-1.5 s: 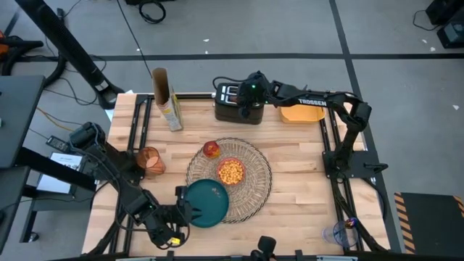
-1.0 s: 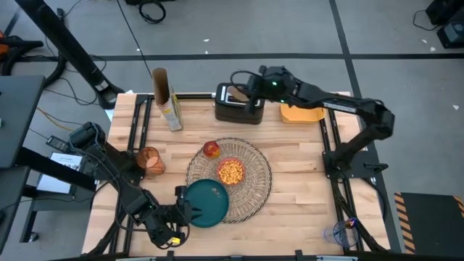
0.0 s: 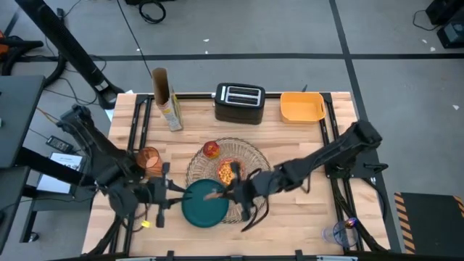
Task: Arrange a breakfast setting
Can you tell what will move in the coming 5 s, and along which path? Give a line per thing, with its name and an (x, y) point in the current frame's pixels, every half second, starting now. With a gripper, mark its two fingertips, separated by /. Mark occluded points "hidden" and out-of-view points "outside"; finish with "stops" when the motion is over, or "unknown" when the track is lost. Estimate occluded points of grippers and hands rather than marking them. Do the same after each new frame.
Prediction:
slice of toast: (214, 196) (209, 200) (204, 205) (204, 203) stops
robot's left gripper: (193, 193)/(192, 198) (194, 181)/(194, 186) (195, 180)/(195, 184) (195, 180)/(195, 185) (194, 180)/(194, 185) (194, 180)/(194, 185) (194, 180)/(194, 185) (203, 184)/(203, 189) (203, 186)/(204, 190) stops
robot's right gripper: (216, 195)/(216, 193) (204, 212)/(203, 211) (202, 211)/(201, 209) (203, 209)/(202, 205) (207, 215)/(204, 207) (212, 221)/(209, 213) (240, 242)/(233, 234) outside/(274, 254) (311, 240)/(305, 230) (331, 222)/(332, 214) (347, 220)/(353, 213)

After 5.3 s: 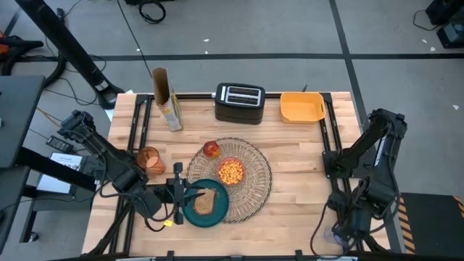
robot's left gripper: (205, 188)/(206, 193) (205, 188)/(206, 193) (205, 189)/(205, 194) (205, 191)/(205, 195) (205, 191)/(205, 196) (205, 191)/(205, 196) (205, 191)/(205, 196) (205, 191)/(205, 195) (206, 188)/(206, 193) (211, 174)/(211, 178) (212, 171)/(212, 175)
robot's right gripper: (350, 228)/(357, 220) (353, 229)/(359, 220) (353, 230)/(361, 221) (350, 230)/(358, 222) (347, 236)/(354, 229) (350, 239)/(356, 232) (354, 235)/(361, 229) (345, 231)/(351, 224) (339, 245)/(340, 236) (354, 241)/(356, 229) (354, 246)/(355, 230)

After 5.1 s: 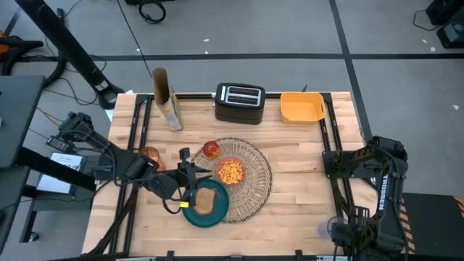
iridescent spoon: hidden hidden hidden hidden (346, 228) (352, 223) (323, 198) (281, 170) (256, 161) (246, 160) (246, 160)
robot's left gripper: (212, 171)/(212, 175) (212, 171)/(212, 175) (212, 171)/(212, 175) (212, 171)/(212, 175) (212, 171)/(212, 175) (212, 171)/(212, 175) (220, 172)/(221, 176) (245, 174)/(245, 181) (258, 164)/(259, 172) (261, 155)/(261, 162) (261, 160)/(261, 162)
robot's right gripper: (354, 244)/(355, 229) (354, 240)/(355, 225) (353, 237)/(354, 226) (357, 235)/(357, 225) (364, 230)/(365, 220) (374, 225)/(376, 216) (348, 211)/(349, 203) (296, 181)/(301, 173) (270, 173)/(275, 166) (260, 172)/(265, 165) (258, 170)/(263, 163)

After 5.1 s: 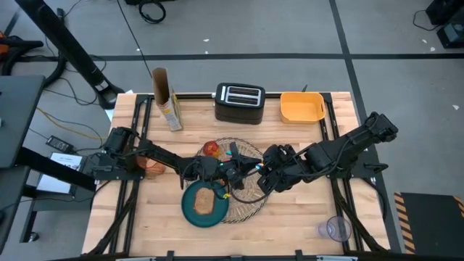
iridescent spoon: (246, 160) (246, 162) (246, 165) hidden hidden hidden (239, 179) (239, 178) (236, 181) (242, 184) (249, 186)
robot's left gripper: (261, 162)/(261, 163) (261, 160)/(261, 161) (251, 159)/(251, 160) (247, 171)/(247, 172) (247, 174)/(247, 175) (246, 175)/(246, 177) (245, 181)/(245, 182) (246, 179)/(246, 180) (251, 172)/(248, 184) (258, 198)/(252, 213) (260, 196)/(255, 211)
robot's right gripper: (258, 170)/(263, 163) (262, 168)/(267, 157) (273, 182)/(276, 168) (243, 181)/(246, 167) (234, 188)/(234, 176) (235, 185)/(235, 174) (229, 179)/(228, 169) (229, 175)/(229, 174) (233, 185)/(233, 184) (248, 202)/(248, 202) (252, 204)/(252, 204)

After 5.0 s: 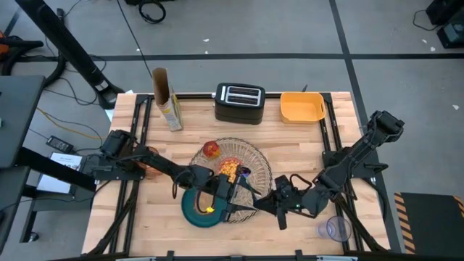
iridescent spoon: (249, 186) (258, 186) (258, 182) stops
robot's left gripper: (260, 196)/(255, 211) (252, 191)/(249, 206) (221, 226)/(219, 238) (207, 247)/(203, 258) (210, 239)/(208, 251) (210, 239)/(208, 251) (210, 239)/(208, 251) (215, 231)/(213, 243) (200, 201)/(201, 214) (173, 176)/(180, 185) (158, 158)/(166, 165)
robot's right gripper: (252, 204)/(252, 204) (258, 208)/(258, 208) (261, 205)/(261, 205) (262, 201)/(262, 201) (259, 196)/(260, 196) (260, 196)/(262, 197) (259, 197)/(263, 199) (255, 189)/(258, 189) (261, 184)/(262, 181) (267, 203)/(266, 198) (271, 213)/(271, 208)

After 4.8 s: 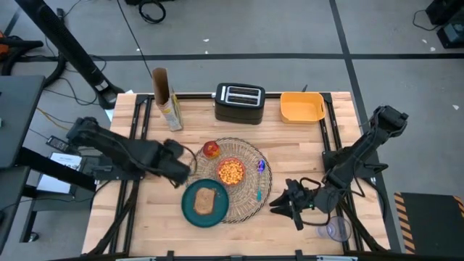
orange translucent cup: (151, 161) hidden hidden hidden (183, 167) (196, 178) (204, 181) (212, 185) (218, 186) stops
robot's left gripper: (167, 162)/(175, 170) (151, 158)/(159, 164) (153, 163)/(160, 168) (160, 166)/(160, 166) (180, 172)/(180, 172) (190, 187)/(190, 187) (195, 194)/(195, 195) (207, 199)/(207, 199) (214, 196)/(214, 197) stops
robot's right gripper: (269, 210)/(269, 205) (272, 214)/(271, 208) (271, 213)/(271, 207) (270, 211)/(269, 205) (262, 208)/(260, 198) (236, 208)/(235, 188) (215, 201)/(216, 179) (216, 205)/(214, 183) (220, 204)/(219, 186) stops

